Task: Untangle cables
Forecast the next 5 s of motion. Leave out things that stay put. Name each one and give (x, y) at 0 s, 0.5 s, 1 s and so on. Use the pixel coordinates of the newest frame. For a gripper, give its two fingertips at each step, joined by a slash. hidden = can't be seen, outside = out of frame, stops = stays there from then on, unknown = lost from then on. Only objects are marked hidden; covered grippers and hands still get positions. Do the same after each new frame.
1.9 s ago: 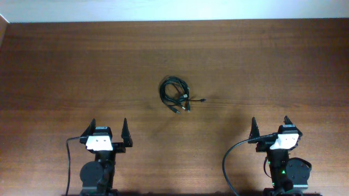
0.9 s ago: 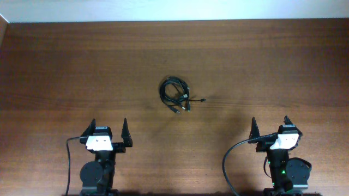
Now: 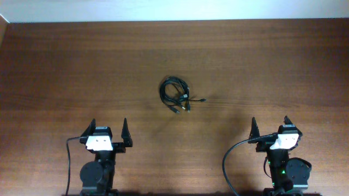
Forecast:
robot's left gripper: (96, 120)/(125, 119) (122, 113)/(147, 127) (113, 105)/(143, 119) (142, 91)/(164, 102) (155, 83)/(184, 87) (162, 92)/(178, 90) (160, 93)/(177, 90) (159, 94)/(176, 90) (163, 96)/(171, 94) (169, 95)/(169, 95) (177, 76)/(177, 76)

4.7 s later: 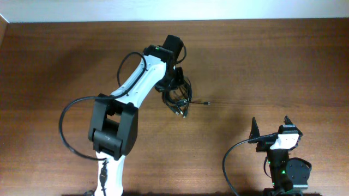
tangled black cable bundle: (179, 97) (184, 97) (190, 97) (195, 97) (181, 71) (173, 81) (171, 102) (170, 92) (171, 86) (172, 89) (171, 96)
robot's left gripper: (175, 88)/(175, 88) (176, 68)/(176, 68) (182, 47)/(182, 47) (185, 7)/(185, 7) (175, 1)/(175, 1) outside outside (159, 45)/(159, 45) (159, 49)/(159, 49) (176, 78)/(176, 78) (184, 97)/(189, 98)

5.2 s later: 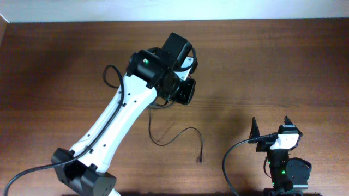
tangled black cable bundle: (170, 99) (170, 99) (170, 99) (170, 99) (170, 99) (170, 99) (170, 99) (170, 99) (169, 99) (169, 99) (171, 88)
robot's left gripper: (182, 96)/(191, 98) (142, 76)/(155, 77) (147, 85)/(157, 86) (146, 86)/(155, 87) (146, 83)/(156, 84) (146, 83)/(153, 84) (143, 82)/(151, 84) (146, 84)/(154, 85) (141, 83)/(147, 83) (146, 87)/(146, 87) (155, 56)/(155, 56)

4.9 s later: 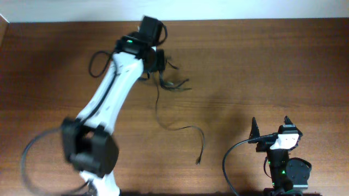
tangled black cable bundle: (168, 90) (184, 83) (181, 105) (189, 99) (177, 102) (169, 103) (169, 103) (171, 105) (181, 105) (191, 106) (196, 107)
robot's left gripper: (152, 66)/(152, 66) (157, 54)/(157, 54) (172, 76)/(172, 76) (178, 64)/(178, 64) (169, 76)/(169, 76) (161, 80)/(161, 80) (160, 80)/(160, 80) (165, 80)/(165, 80) (190, 81)/(190, 81) (199, 82)/(199, 82) (199, 81)/(199, 81)
robot's right gripper: (255, 118)/(285, 117) (255, 118)/(285, 117) (255, 118)/(285, 117) (255, 118)/(285, 117) (255, 118)/(285, 117) (256, 118)/(286, 118) (232, 136)/(254, 115) (241, 137)/(268, 113) (226, 113)/(237, 95) (197, 124)/(218, 108) (198, 114)/(203, 112)

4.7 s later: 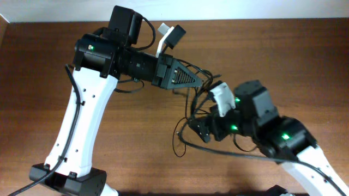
tangled black cable bundle: (195, 106) (196, 107) (197, 108) (195, 107) (192, 105) (195, 99) (194, 90) (153, 109) (152, 102) (170, 66) (155, 90)
robot's left gripper: (200, 81)/(200, 81) (179, 86)/(179, 86) (171, 88)/(171, 88) (192, 86)/(192, 86) (193, 88)/(193, 88) (168, 94)/(168, 94) (120, 88)/(120, 88) (87, 88)/(87, 88) (149, 60)/(149, 60) (139, 11)/(139, 11) (164, 24)/(164, 24)
robot's right gripper: (190, 123)/(209, 111) (233, 101)/(235, 101) (222, 95)/(245, 92) (185, 96)/(205, 91) (189, 78)/(190, 78) (226, 83)/(226, 83) (249, 74)/(249, 74) (264, 61)/(287, 71) (231, 71)/(258, 80) (213, 73)/(237, 79) (191, 68)/(211, 69)

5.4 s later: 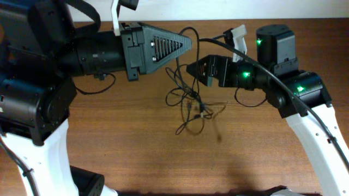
tangled black cable bundle: (190, 99) (186, 101) (181, 104) (177, 106) (155, 88) (178, 97) (176, 82) (176, 85) (210, 81) (197, 83) (172, 87)
robot's left gripper: (189, 42)/(189, 42) (189, 42)/(189, 42) (190, 45)/(190, 45) (187, 43)/(187, 43) (155, 29)/(155, 29) (168, 28)/(168, 28) (154, 18)/(154, 18) (78, 43)/(78, 43) (53, 48)/(53, 48) (56, 56)/(56, 56) (121, 1)/(121, 1)
robot's right gripper: (189, 69)/(208, 71) (178, 77)/(198, 78) (162, 78)/(182, 78) (165, 79)/(185, 81) (200, 81)/(224, 84) (164, 82)/(188, 78) (185, 90)/(185, 90) (196, 95)/(196, 95) (252, 82)/(252, 82) (266, 79)/(288, 89) (255, 77)/(281, 92)

